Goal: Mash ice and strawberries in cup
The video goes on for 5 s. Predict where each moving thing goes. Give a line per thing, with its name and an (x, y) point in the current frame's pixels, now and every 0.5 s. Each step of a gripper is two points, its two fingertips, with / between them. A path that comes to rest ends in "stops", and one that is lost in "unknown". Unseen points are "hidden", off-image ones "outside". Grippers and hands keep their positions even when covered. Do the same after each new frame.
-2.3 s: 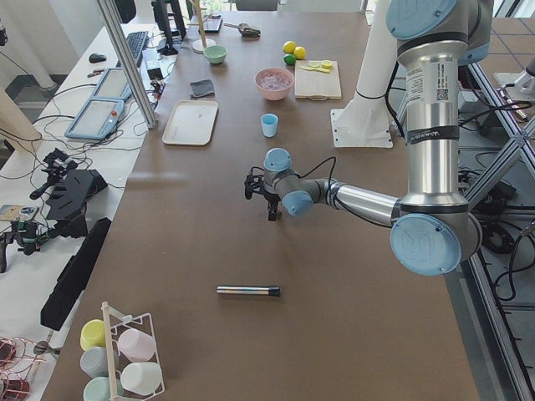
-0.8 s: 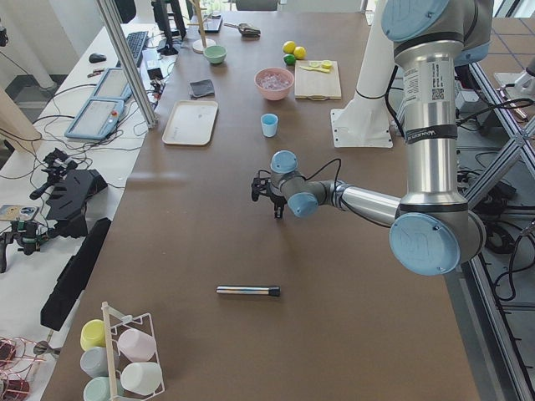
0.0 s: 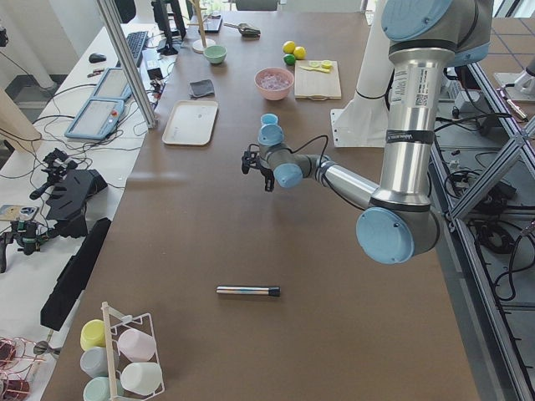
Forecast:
robot's left gripper: (270, 190)/(271, 183) (257, 144)/(258, 138) (256, 119)/(256, 113) (265, 116)/(265, 111) (268, 118)/(269, 113) (270, 123)/(270, 110) (266, 137)/(267, 121) (251, 174)/(255, 158) (233, 224)/(239, 205) (223, 255)/(231, 233) (218, 269)/(227, 247)
robot's right gripper: outside outside outside outside outside outside outside (240, 6)/outside (240, 7)/(241, 0) (252, 7)/(252, 0) (261, 7)/(261, 0)

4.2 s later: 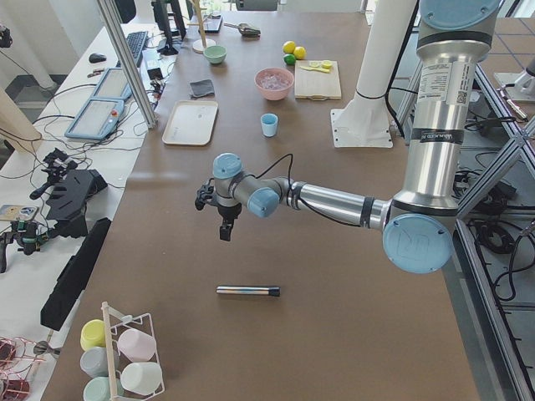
steel muddler with black tip: (248, 291) (248, 291) (248, 291) (248, 291) (248, 291) (248, 291) (248, 291) (248, 289) (242, 279) (237, 268) (232, 251)
robot's left gripper: (226, 244)/(234, 223) (221, 263)/(229, 241) (217, 273)/(226, 250) (219, 290)/(226, 265) (223, 299)/(227, 273) (226, 301)/(230, 276) (226, 300)/(230, 275) (230, 300)/(233, 278) (234, 297)/(236, 286) (232, 289)/(234, 282) (215, 252)/(218, 245)
robot's right gripper: (245, 7)/outside (256, 7)/(256, 1) (264, 7)/outside stops

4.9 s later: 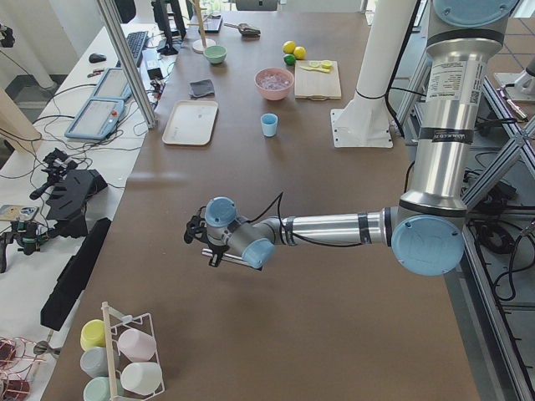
steel muddler with black tip: (232, 259) (226, 199) (220, 139) (224, 102) (236, 85) (250, 84) (260, 86) (262, 91) (262, 97) stops
robot's left gripper: (219, 260)/(222, 253) (198, 185)/(203, 179) (205, 121)/(209, 115) (219, 100)/(223, 94) (227, 78)/(232, 73) (249, 79)/(254, 75) (256, 76)/(261, 73) (258, 85)/(262, 82) (258, 91)/(262, 87) (257, 96)/(262, 93) (258, 91)/(263, 87)

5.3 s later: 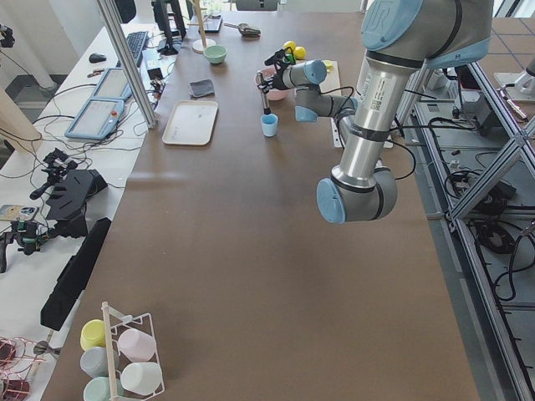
steel muddler with black tip: (263, 94) (263, 101) (255, 105) (244, 123) (228, 182) (221, 244) (214, 257) (207, 268) stops
robot's left gripper: (259, 87)/(263, 84) (258, 96)/(262, 92) (257, 91)/(261, 87) (236, 115)/(239, 110) (217, 186)/(219, 179) (216, 247)/(218, 238) (212, 250)/(215, 242) (201, 239)/(204, 228) (193, 254)/(199, 227) (235, 289)/(236, 259) (247, 294)/(247, 263)

